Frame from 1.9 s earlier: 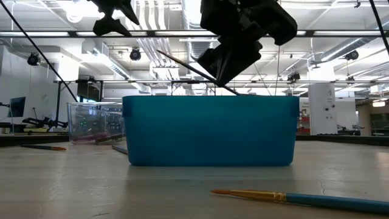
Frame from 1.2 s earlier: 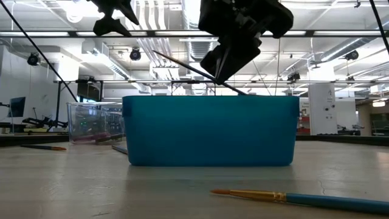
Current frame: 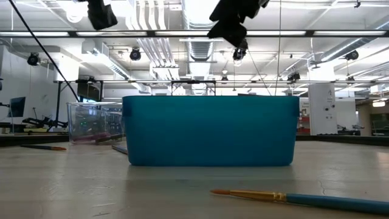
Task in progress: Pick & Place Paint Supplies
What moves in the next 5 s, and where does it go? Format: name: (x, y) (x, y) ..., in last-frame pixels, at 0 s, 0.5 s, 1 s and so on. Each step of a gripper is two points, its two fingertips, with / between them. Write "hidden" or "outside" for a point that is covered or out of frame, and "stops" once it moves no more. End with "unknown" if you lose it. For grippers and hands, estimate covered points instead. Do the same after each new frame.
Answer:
small orange-tipped paintbrush: (43, 147) (43, 147) (43, 147) (44, 147) (49, 147) (61, 136) (84, 119) (80, 135) (49, 153) hidden hidden
robot's left gripper: (109, 27)/(104, 13) (65, 85)/(43, 77) (70, 122)/(49, 122) (69, 147)/(48, 151) (65, 153)/(64, 153) (90, 134)/(90, 134) (126, 76)/(126, 76) (147, 56)/(147, 56) (153, 52)/(153, 52) (110, 75)/(100, 69) (52, 82)/(16, 68)
robot's right gripper: (211, 19)/(209, 35) outside/(217, 0) outside outside outside outside outside stops

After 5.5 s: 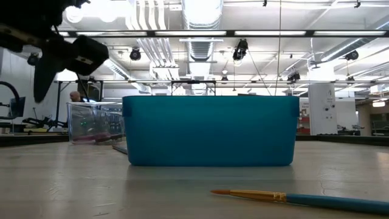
small orange-tipped paintbrush: hidden hidden hidden hidden hidden hidden (9, 144) (40, 116) (102, 86) (153, 79) (191, 86)
robot's left gripper: (37, 99)/outside (3, 146)/outside (3, 160)/outside (14, 167)/outside outside outside (2, 157)/(2, 157) (52, 117)/(52, 117) (130, 80)/(130, 80) (177, 67)/(177, 67) (223, 71)/(223, 71)

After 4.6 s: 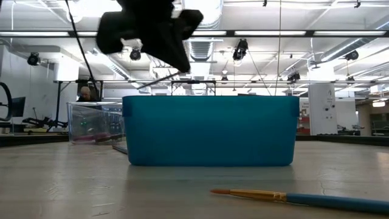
small orange-tipped paintbrush: (161, 80) (199, 87) (200, 86) (200, 86) hidden hidden hidden hidden hidden hidden hidden
robot's left gripper: (186, 69)/(186, 69) (226, 72)/(226, 72) (228, 71)/(228, 71) (228, 71)/(228, 71) (231, 70)/(224, 73) (200, 72)/(195, 74) (135, 53)/(131, 52) (124, 26)/(121, 23) (101, 38)/(98, 36) (80, 38)/(79, 37) (72, 30)/(72, 28)
robot's right gripper: outside outside outside outside outside outside outside outside outside outside (258, 12)/(246, 81)

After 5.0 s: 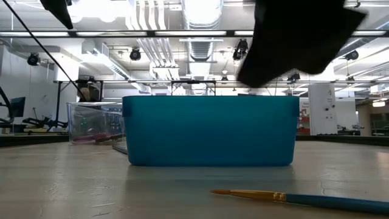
blue round-tip paintbrush: (309, 200) (309, 200) (309, 200) (309, 200) (309, 200) (309, 200) (309, 200) (309, 201) (309, 201) (311, 161) (280, 41)
robot's right gripper: (258, 12)/(246, 81) (232, 125)/(240, 139) (266, 150)/(265, 154) (274, 170)/(274, 170) (280, 191)/(280, 189) (311, 216)/(304, 210) outside outside outside (306, 163)/(306, 163) (226, 47)/(226, 48)

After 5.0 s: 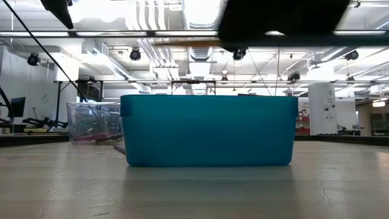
blue round-tip paintbrush: (280, 41) (208, 16) (212, 77) hidden hidden hidden hidden hidden hidden hidden hidden
robot's left gripper: (73, 29)/(72, 27) (73, 29)/(72, 27) (73, 29)/(72, 27) (73, 29)/(72, 26) (73, 29)/(72, 27) (73, 29)/(73, 27) (73, 29)/(72, 26) (36, 22)/(39, 16) (3, 72)/(13, 67) outside outside
robot's right gripper: (226, 47)/(226, 48) (151, 13)/(151, 14) (172, 74)/(172, 75) (175, 100)/(175, 100) (174, 101)/(174, 101) (165, 77)/(166, 77) (169, 84)/(182, 89) (180, 17)/(194, 27) outside outside outside

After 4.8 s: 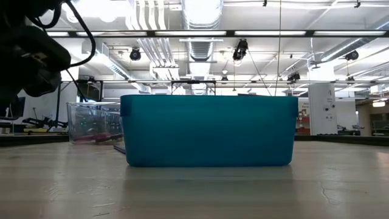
blue flat-tip paintbrush: hidden hidden hidden hidden hidden hidden hidden hidden hidden (15, 139) (28, 138)
robot's left gripper: outside outside outside outside outside outside outside outside outside (28, 135)/(28, 135) (60, 126)/(60, 126)

